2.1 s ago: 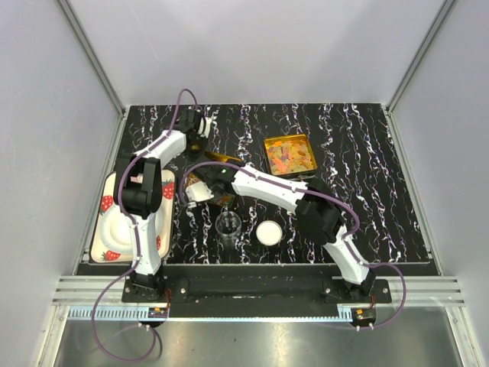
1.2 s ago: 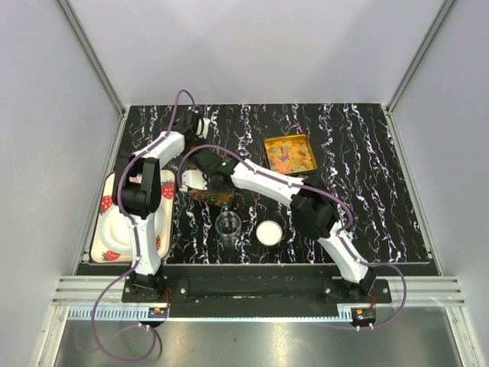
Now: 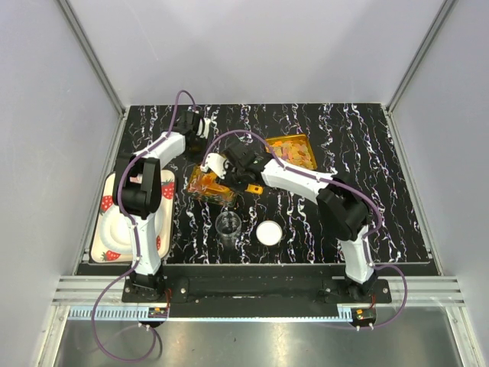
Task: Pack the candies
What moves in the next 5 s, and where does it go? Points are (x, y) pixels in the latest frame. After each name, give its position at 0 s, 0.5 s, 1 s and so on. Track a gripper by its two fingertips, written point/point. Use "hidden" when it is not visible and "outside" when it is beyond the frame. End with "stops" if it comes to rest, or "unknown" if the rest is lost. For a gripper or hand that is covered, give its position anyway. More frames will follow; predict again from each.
orange plastic scoop: (229, 185) (238, 182) (247, 192) (257, 202) (263, 210) (262, 214) (260, 215) (257, 215) hidden hidden hidden
right gripper: (239, 189)/(240, 184) (249, 187)/(250, 182) (260, 196)/(261, 191) (271, 206)/(271, 201) (277, 213)/(277, 208) (275, 215)/(275, 210) (271, 215)/(269, 210) (268, 214)/(266, 210) (265, 213)/(263, 208) (263, 212)/(261, 207) (262, 208)/(260, 204)

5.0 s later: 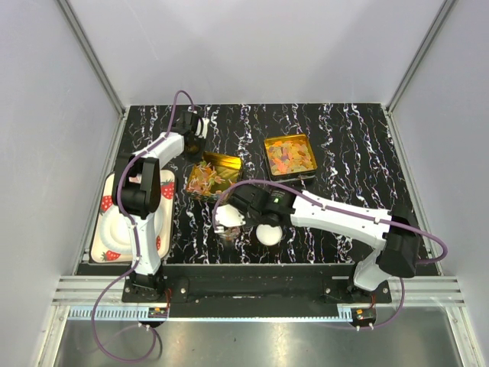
orange plastic scoop: hidden hidden (243, 165) (243, 165) (245, 164) (241, 163) (233, 163) (228, 167) (224, 176) hidden hidden
right gripper: (262, 209)/(261, 204) (257, 188)/(257, 184) (254, 171)/(255, 166) (254, 170)/(255, 165) (254, 169)/(255, 164) (246, 167)/(247, 162) (237, 166)/(237, 162) (231, 171)/(232, 166) (227, 179)/(227, 174) stops

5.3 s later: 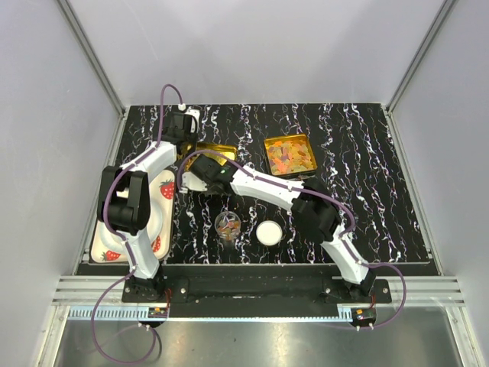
orange plastic scoop: hidden hidden hidden (238, 181) (255, 188) (260, 202) (256, 210) (261, 207) (262, 206) (261, 201) hidden
right gripper: (224, 178)/(225, 174) (232, 180)/(233, 176) (240, 183)/(241, 178) (251, 187)/(253, 182) (269, 193)/(270, 188) (274, 204)/(274, 199) (268, 209)/(266, 205) (270, 208)/(268, 203) (270, 207)/(269, 202) (270, 202)/(268, 197) (274, 187)/(275, 183)

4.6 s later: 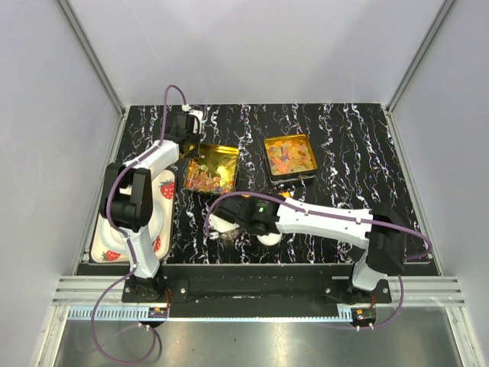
orange plastic scoop: (261, 200) hidden hidden hidden hidden hidden (241, 164) hidden hidden hidden hidden
right gripper: (270, 201)/(268, 196) (275, 184)/(276, 180) (265, 190)/(266, 186) (260, 187)/(261, 182) (262, 183)/(264, 179) (276, 180)/(277, 175) (253, 170)/(254, 165) (234, 174)/(235, 169) (228, 178)/(229, 173) (224, 180)/(224, 176) (220, 185)/(220, 180)

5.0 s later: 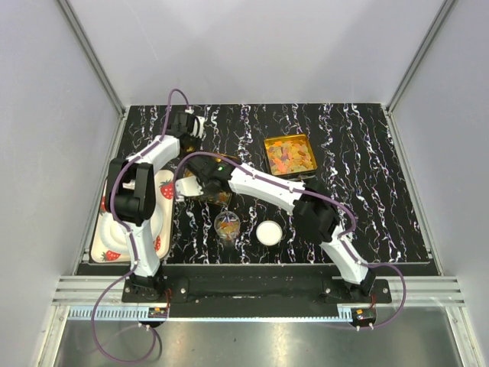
orange plastic scoop: hidden hidden (219, 183) (222, 185) (230, 185) (242, 183) (253, 185) (262, 194) (263, 207) (261, 215) (256, 216)
right gripper: (220, 185)/(220, 180) (223, 185)/(223, 180) (226, 187)/(226, 182) (232, 189)/(232, 184) (243, 189)/(244, 185) (257, 188)/(258, 183) (269, 190)/(270, 186) (280, 199)/(281, 194) (279, 211)/(280, 206) (274, 216)/(273, 212) (267, 216)/(265, 211)

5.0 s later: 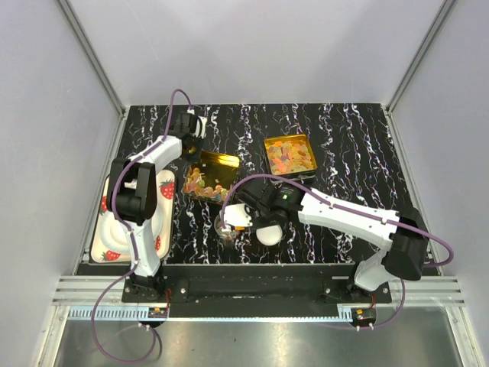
orange plastic scoop: (256, 216) hidden hidden hidden hidden (244, 164) (237, 165) (234, 165) (230, 167) (227, 169) hidden
right gripper: (267, 216)/(265, 211) (263, 213)/(261, 208) (261, 211)/(260, 206) (260, 208)/(259, 204) (258, 193)/(258, 189) (254, 169)/(254, 164) (243, 168)/(244, 164) (238, 168)/(239, 163) (234, 169)/(234, 164) (230, 172)/(230, 168) (227, 175)/(227, 170)

